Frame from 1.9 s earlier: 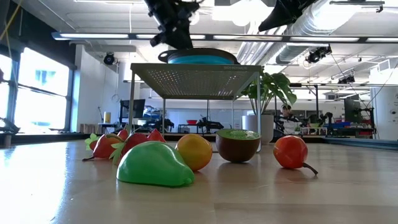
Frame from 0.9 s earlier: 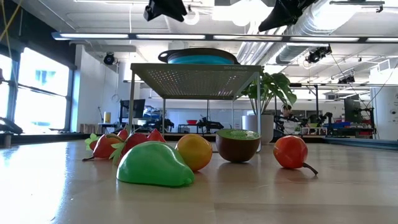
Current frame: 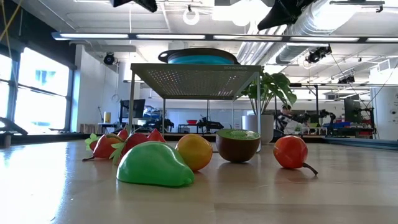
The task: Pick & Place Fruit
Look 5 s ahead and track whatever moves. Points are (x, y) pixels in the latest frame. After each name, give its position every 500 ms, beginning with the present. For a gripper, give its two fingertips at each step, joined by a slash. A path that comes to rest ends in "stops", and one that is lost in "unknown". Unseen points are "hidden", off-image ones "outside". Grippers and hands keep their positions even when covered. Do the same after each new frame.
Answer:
robot's left gripper: (157, 3)/(157, 1) outside outside outside (70, 8)/outside (55, 37)/(88, 31) (55, 115)/(83, 108) (77, 123)/(100, 115) (90, 125)/(112, 119) (85, 137)/(108, 132) (85, 142)/(108, 137)

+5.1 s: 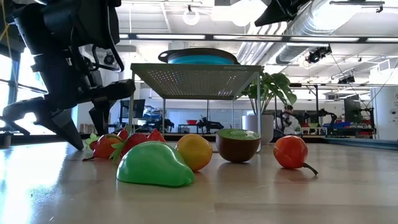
small red strawberry: (95, 143) (92, 144) (89, 145) (86, 132) (83, 111) (90, 71) (113, 14) (124, 0) (90, 135) (78, 138) (67, 141)
red-orange toy fruit: (124, 138) (124, 138) (124, 138) (124, 138) (124, 138) (124, 138) (124, 138) (124, 138) (113, 138) stops
robot's left gripper: (85, 142)/(108, 138) (90, 142)/(102, 140) (97, 142)/(97, 142) (95, 125)/(95, 125) (92, 95)/(92, 95) (99, 58)/(99, 58) (122, 2)/(122, 2) outside (144, 1)/(144, 1) (104, 43)/(104, 43) (74, 72)/(74, 72)
robot's right gripper: (256, 24)/(256, 25) (256, 24)/(256, 25) (256, 24)/(256, 25) (256, 24)/(256, 25) (255, 24)/(256, 25) (255, 24)/(256, 25) (255, 23)/(255, 24) (252, 16)/(253, 17) (251, 12)/(252, 13) stops

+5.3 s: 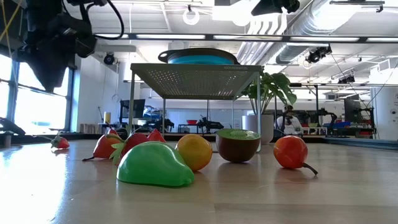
small red strawberry: (60, 142) (60, 142) (60, 142) (60, 142) (60, 142) (59, 142) (55, 141) (48, 133) (95, 80) (123, 48) hidden
robot's left gripper: (52, 83)/(60, 79) (49, 87)/(67, 80) (52, 101)/(76, 95) (46, 122)/(70, 120) (49, 139)/(75, 139) (50, 140)/(68, 141) (51, 141)/(62, 141) (44, 130)/(54, 130) (82, 88)/(92, 84) (142, 20)/(149, 13) outside

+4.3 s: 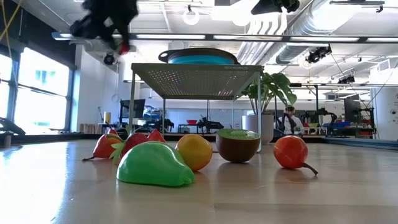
small red strawberry: (123, 48) hidden hidden (175, 14) (192, 30) hidden hidden hidden hidden hidden hidden
robot's left gripper: (119, 49)/(127, 43) outside outside (177, 9)/(183, 3) (194, 35)/(200, 30) (193, 50)/(200, 45) (187, 49)/(200, 41) (171, 29)/(183, 19) (177, 7)/outside outside outside
robot's right gripper: (251, 13)/(253, 14) (250, 9)/(251, 10) (250, 9)/(251, 10) (250, 9)/(251, 9) (251, 12)/(252, 12) (250, 14)/(251, 14) (245, 20)/(246, 20) (242, 13)/(244, 13) (243, 13)/(244, 13) (243, 13)/(244, 13) (245, 21)/(246, 22)

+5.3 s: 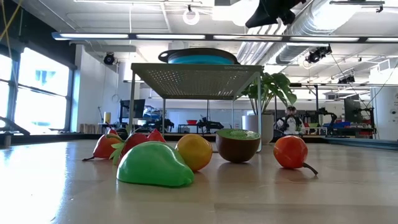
robot's left gripper: outside outside outside outside (112, 47)/(112, 43) (89, 93)/(90, 91) (85, 109)/(88, 102) (86, 111)/(87, 104) (97, 125)/(97, 122) (103, 139)/(107, 141) (110, 141)/(116, 144)
robot's right gripper: (247, 25)/(248, 26) (246, 27)/(247, 28) (250, 34)/(251, 35) stops

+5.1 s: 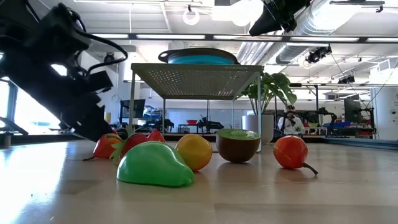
red-orange toy fruit: (112, 138) hidden hidden hidden hidden hidden hidden (105, 107) (99, 48) hidden (135, 4)
robot's left gripper: (112, 141)/(119, 143) (114, 143)/(121, 145) (115, 144)/(119, 145) (115, 145)/(117, 145) (115, 145)/(117, 145) (115, 145)/(117, 145) (115, 143)/(119, 142) (113, 123)/(115, 119) (110, 60)/(111, 46) outside outside

